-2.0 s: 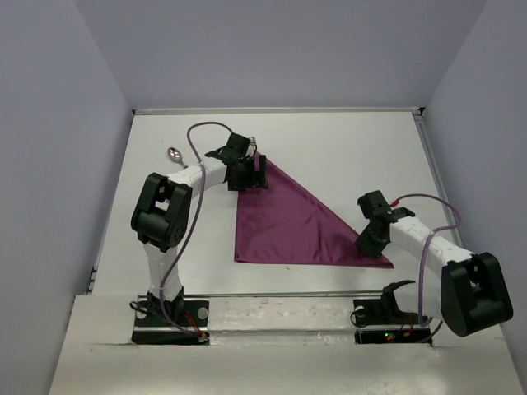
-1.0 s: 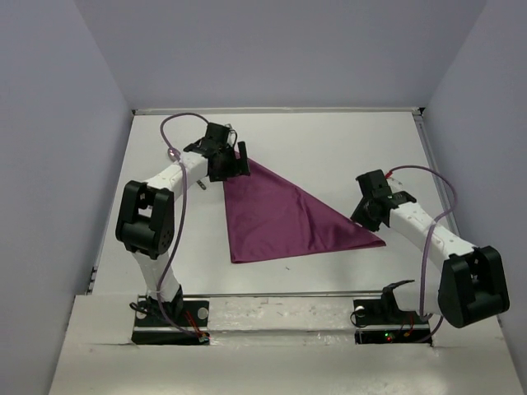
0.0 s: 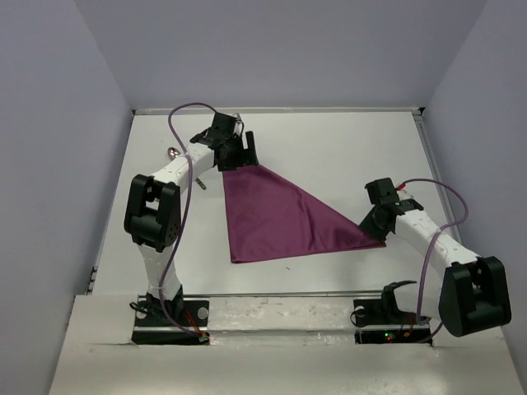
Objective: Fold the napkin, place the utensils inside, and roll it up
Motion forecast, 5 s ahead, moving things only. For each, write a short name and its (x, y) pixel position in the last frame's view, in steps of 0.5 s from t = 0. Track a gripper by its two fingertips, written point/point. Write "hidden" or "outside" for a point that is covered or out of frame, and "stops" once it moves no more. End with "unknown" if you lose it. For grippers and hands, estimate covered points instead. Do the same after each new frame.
robot's left gripper: (236, 168)/(258, 164) (231, 159)/(252, 153) (230, 154)/(250, 149) (233, 155)/(253, 151) (228, 152)/(249, 147) (227, 143)/(247, 138) (227, 147)/(247, 143) (224, 149)/(245, 146) (222, 148)/(243, 145) (235, 143)/(256, 140) (258, 156)/(277, 151)
robot's right gripper: (365, 230)/(371, 235) (332, 203)/(339, 207) (319, 196)/(326, 200) (327, 204)/(334, 208) (325, 191)/(333, 195) (326, 207)/(334, 211) (333, 221)/(341, 225) (340, 227)/(350, 231) (352, 228)/(362, 234) (346, 217)/(355, 222) (306, 181)/(314, 187)

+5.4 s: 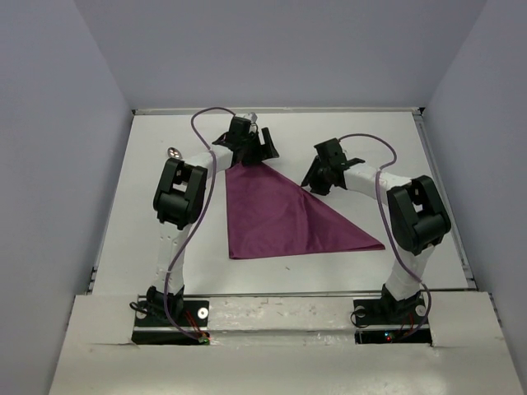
metal spoon: (186, 168) (186, 168) (186, 168) (186, 168) (186, 168) (186, 168) (186, 168) (185, 168) (185, 170) (226, 174) (267, 186)
robot's left gripper: (260, 161)/(278, 156) (259, 153)/(278, 149) (267, 153)/(286, 149) (272, 170)/(289, 165) (269, 155)/(288, 150) (183, 163)/(200, 148) (183, 180)/(197, 167) (185, 180)/(193, 172) (189, 177)/(190, 175) (236, 172)/(238, 170) (273, 197)/(275, 195)
robot's right gripper: (302, 185)/(311, 190) (297, 186)/(306, 190) (298, 185)/(307, 190) (299, 185)/(309, 190) (298, 167)/(316, 175) (293, 167)/(314, 174) (294, 172)/(317, 179) (306, 171)/(331, 179) (315, 166)/(341, 175) (321, 164)/(346, 174) (333, 164)/(358, 175)

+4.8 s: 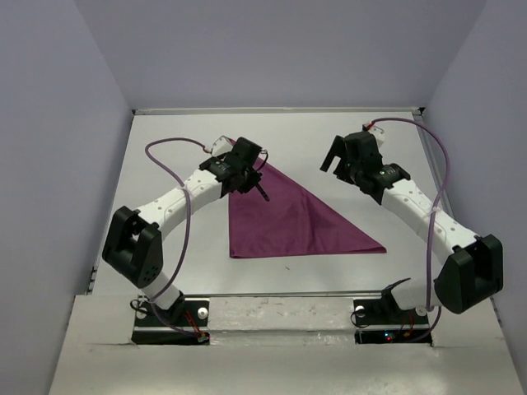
metal spoon: (251, 177) (281, 187) (288, 187) stops
robot's left gripper: (254, 183)/(256, 181) (287, 199)/(289, 197) (294, 191)/(296, 189) (291, 194)/(293, 192) (292, 194)/(293, 192) (291, 195)/(295, 190) (287, 198)/(302, 182) (254, 163)/(272, 143) (202, 174)/(225, 158) (195, 171)/(221, 158) (196, 174)/(221, 161)
robot's right gripper: (326, 163)/(352, 174) (333, 168)/(358, 179) (336, 167)/(363, 177) (346, 167)/(372, 178) (346, 167)/(373, 179) (347, 169)/(374, 181) (347, 171)/(374, 181) (322, 184)/(349, 183) (285, 199)/(307, 189) (286, 198)/(298, 193) (290, 196)/(298, 193)

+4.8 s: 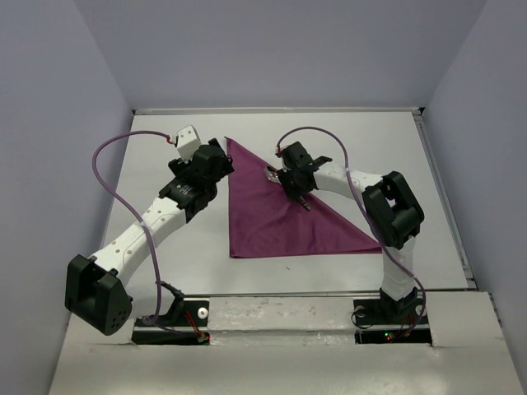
robot's left gripper: (195, 173)/(221, 160) (195, 179)/(220, 166) (195, 181)/(219, 167) (196, 184)/(220, 170) (201, 186)/(225, 172) (201, 187)/(224, 174) (198, 186)/(221, 172) (196, 186)/(219, 172) (196, 187)/(220, 174) (198, 188)/(222, 176) (198, 190)/(222, 178)
robot's right gripper: (289, 197)/(298, 192) (293, 195)/(296, 194) (297, 194)/(299, 192) (301, 197)/(303, 196) (299, 199)/(307, 192) (297, 191)/(312, 181) (298, 194)/(322, 181) (291, 194)/(313, 183) (291, 202)/(303, 196) stops

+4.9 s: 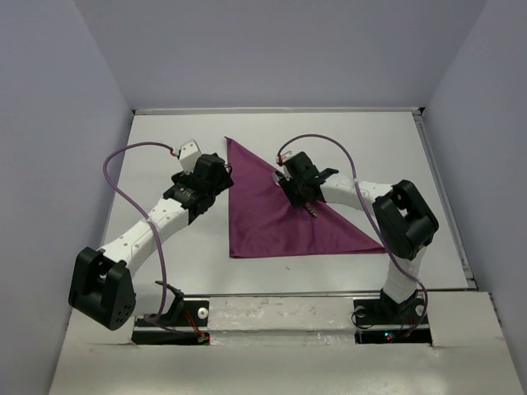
robot's left gripper: (198, 190)/(222, 178) (200, 192)/(224, 180) (201, 192)/(225, 181) (201, 191)/(226, 180) (201, 191)/(226, 180) (201, 191)/(226, 180) (201, 191)/(225, 180) (200, 194)/(225, 183) (202, 195)/(226, 185) (199, 191)/(224, 180) (201, 176)/(226, 167)
robot's right gripper: (293, 201)/(303, 195) (295, 202)/(301, 198) (297, 201)/(300, 199) (299, 198)/(301, 196) (302, 197)/(304, 195) (300, 197)/(302, 195) (300, 198)/(302, 196) (298, 201)/(305, 193) (293, 186)/(312, 173) (347, 190)/(371, 198) (375, 223)/(386, 238)

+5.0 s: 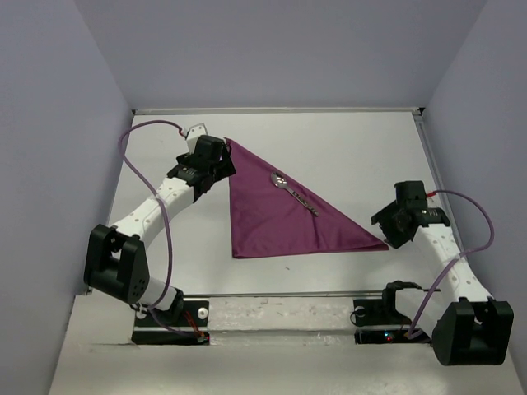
purple cloth napkin: (282, 214) (282, 214) (282, 214) (282, 214) (282, 214) (281, 213) (276, 211) (272, 208) stops
robot's left gripper: (201, 176)/(226, 167) (199, 178)/(225, 171) (200, 179)/(225, 172) (200, 180)/(225, 173) (200, 181)/(225, 174) (197, 181)/(223, 175) (191, 182)/(217, 175) stops
robot's right gripper: (375, 223)/(386, 238) (382, 233)/(387, 242) (379, 239)/(389, 255) (379, 240)/(387, 253) (381, 240)/(385, 247) (379, 235)/(379, 235) (339, 194)/(339, 194) (301, 170)/(301, 170) (287, 168)/(287, 168) (281, 168)/(281, 168) (273, 162)/(283, 166)

